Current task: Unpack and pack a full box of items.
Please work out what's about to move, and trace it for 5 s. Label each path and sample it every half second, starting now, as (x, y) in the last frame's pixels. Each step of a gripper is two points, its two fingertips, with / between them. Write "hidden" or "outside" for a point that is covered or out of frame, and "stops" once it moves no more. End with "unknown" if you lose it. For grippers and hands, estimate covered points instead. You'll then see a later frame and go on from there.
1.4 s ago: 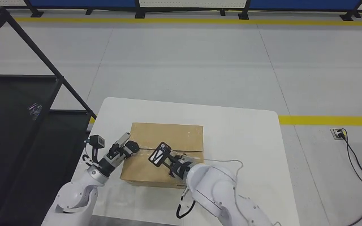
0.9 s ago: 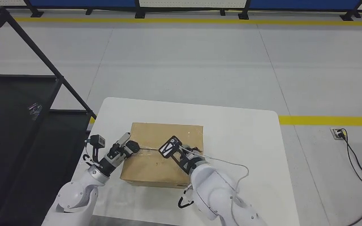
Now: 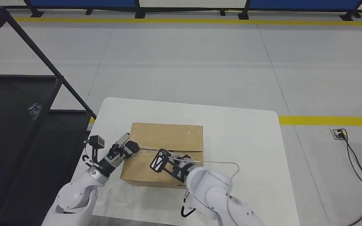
robot's left gripper: (136, 145)/(127, 134) (135, 146)/(126, 135) (134, 147)/(125, 136) (134, 147)/(125, 137) (134, 147)/(125, 137) (134, 147)/(124, 136) (133, 147)/(124, 136) (125, 146)/(114, 135) (118, 147)/(104, 137) (114, 149)/(99, 139) (111, 151)/(93, 142)
robot's right gripper: (174, 160)/(174, 160) (178, 152)/(179, 152) (182, 148)/(183, 148) (187, 148)/(188, 148) (189, 149)/(189, 149) (195, 146)/(196, 146) (203, 138)/(204, 138) (180, 144)/(181, 144) (174, 148)/(174, 148) (157, 149)/(157, 149) (142, 149)/(142, 149)

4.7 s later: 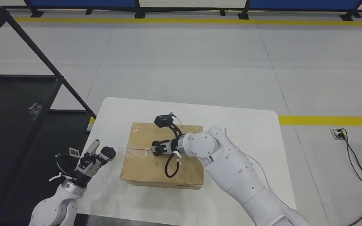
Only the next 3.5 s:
robot's left gripper: (112, 150)/(96, 140) (109, 150)/(90, 141) (125, 147)/(111, 137) (123, 148)/(110, 137) (126, 149)/(114, 137) (124, 153)/(112, 141) (111, 151)/(95, 141) (106, 150)/(88, 140)
robot's right gripper: (151, 149)/(151, 149) (136, 150)/(136, 150) (131, 151)/(131, 151) (134, 148)/(134, 148) (137, 150)/(137, 150) (145, 153)/(145, 153) (166, 151)/(167, 151) (193, 151)/(193, 151)

